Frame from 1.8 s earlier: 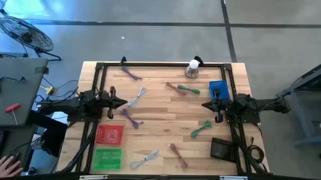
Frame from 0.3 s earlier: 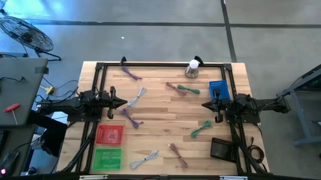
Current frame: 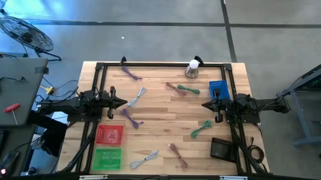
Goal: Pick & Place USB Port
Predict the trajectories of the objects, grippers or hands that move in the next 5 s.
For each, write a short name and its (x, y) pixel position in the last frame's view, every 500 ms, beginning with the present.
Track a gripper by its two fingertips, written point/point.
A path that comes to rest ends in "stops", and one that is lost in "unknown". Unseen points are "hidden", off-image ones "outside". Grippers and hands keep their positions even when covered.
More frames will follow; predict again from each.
green bundled cable: (201, 129) (201, 129) (201, 129) (201, 129) (201, 129) (201, 129) (201, 129) (201, 129) (201, 129) (200, 129) (185, 123)
robot's left gripper: (127, 103)/(127, 103) (127, 103)/(127, 103) (127, 100)/(127, 100) (126, 99)/(127, 100) (127, 93)/(127, 100) stops
robot's right gripper: (202, 105)/(202, 105) (202, 105)/(202, 105) (202, 101)/(202, 101) (202, 98)/(202, 96) (207, 97)/(208, 90) (196, 88)/(198, 82) (197, 97)/(198, 92) (200, 118)/(200, 114) (203, 128)/(202, 123) (203, 129)/(202, 125) (191, 119)/(191, 119)

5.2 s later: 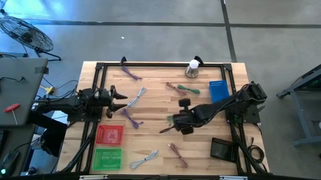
green bundled cable: (175, 118) (154, 116) (149, 116) (149, 117) (149, 118) (148, 115) (142, 114) (137, 113) (128, 120) (118, 137) (115, 148)
robot's left gripper: (127, 99)/(126, 106) (129, 101)/(128, 109) (136, 106)/(133, 114) (148, 115)/(144, 122) (147, 115)/(144, 123) (148, 113)/(144, 121) (155, 118)/(154, 121) (151, 117)/(151, 117) (130, 117)/(130, 117) (125, 137)/(125, 137) (118, 151)/(118, 151)
robot's right gripper: (179, 115)/(179, 114) (154, 113)/(154, 113) (150, 112)/(150, 112) (150, 114)/(150, 114) (149, 114)/(149, 113) (149, 113)/(149, 112) (150, 113)/(150, 113) (152, 109)/(152, 105) (154, 109)/(154, 105) (155, 109)/(154, 105) (159, 115)/(158, 111)

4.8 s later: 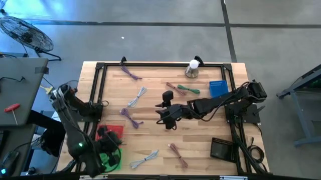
green bundled cable: (115, 147) (113, 149) (111, 152) (109, 155) (108, 156) (108, 156) hidden (108, 156) stops
robot's left gripper: (121, 144)/(121, 144) (117, 158)/(117, 159) (116, 153)/(116, 154) (115, 152)/(115, 152) (115, 152)/(116, 153) (114, 151)/(115, 153) (121, 151)/(122, 153) (130, 142)/(131, 145) (131, 122)/(132, 130) (134, 119)/(132, 127) (130, 117)/(129, 124)
robot's right gripper: (156, 111)/(155, 106) (166, 127)/(165, 125) (170, 131)/(169, 130) (171, 132)/(171, 131) (171, 132)/(171, 131) (172, 133)/(171, 132) (173, 135)/(173, 135) (174, 135)/(173, 135) (179, 142)/(179, 141) (202, 157)/(201, 157) (207, 158)/(207, 158)

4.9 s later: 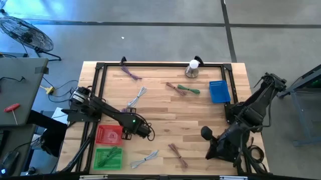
purple bundled cable: (131, 118) hidden hidden hidden (156, 120) (168, 128) (174, 127) (179, 127) (184, 125) (200, 122) hidden
robot's left gripper: (130, 119)/(128, 126) (132, 116)/(131, 122) (133, 118)/(133, 118) (145, 111)/(145, 112) (158, 119)/(158, 120) (170, 128)/(170, 128) (176, 125)/(176, 125) (180, 126)/(180, 126) (178, 123)/(178, 128) (172, 119)/(171, 128) (170, 118)/(170, 127)
robot's right gripper: (207, 159)/(207, 158) (207, 158)/(206, 158) (205, 156)/(205, 156) (196, 120)/(196, 120) (190, 119)/(191, 116) (185, 131)/(183, 122) (184, 134)/(181, 126) (183, 133)/(181, 128) (182, 127)/(182, 127) (200, 123)/(200, 123) (218, 135)/(218, 135)

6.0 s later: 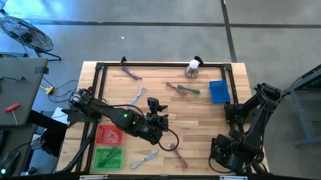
robot's left gripper: (167, 106)/(168, 114) (169, 101)/(169, 110) (161, 100)/(163, 108) (146, 104)/(148, 112) (145, 104)/(148, 113) stops
robot's right gripper: (222, 147)/(222, 147) (220, 149)/(222, 144) (203, 127)/(204, 122) (184, 104)/(184, 100) (173, 88)/(174, 85) (173, 89)/(173, 87) (174, 92)/(174, 89) (177, 90)/(177, 90) (177, 89)/(177, 89) (180, 88)/(180, 88) (182, 89)/(183, 88)

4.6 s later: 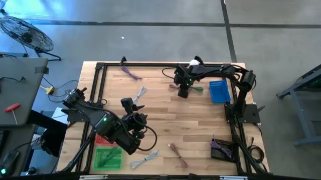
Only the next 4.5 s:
pink bundled cable: (180, 89) (181, 87) (181, 86) (185, 84) (182, 91) (187, 113) (187, 120) (188, 126) (188, 131) (185, 130)
robot's left gripper: (144, 106)/(147, 114) (144, 106)/(147, 114) (144, 106)/(147, 114) (144, 106)/(147, 114) (144, 107)/(147, 115) (146, 102)/(150, 109) (161, 114)/(163, 123) (178, 120)/(178, 129) (185, 123)/(182, 133) (185, 124)/(182, 134)
robot's right gripper: (181, 88)/(181, 88) (183, 90)/(183, 87) (183, 89)/(184, 86) (186, 84)/(186, 84) (186, 93)/(186, 93) (189, 112)/(189, 112) (190, 119)/(190, 119) (192, 127)/(192, 127) (189, 130)/(188, 130) (187, 127)/(187, 127)

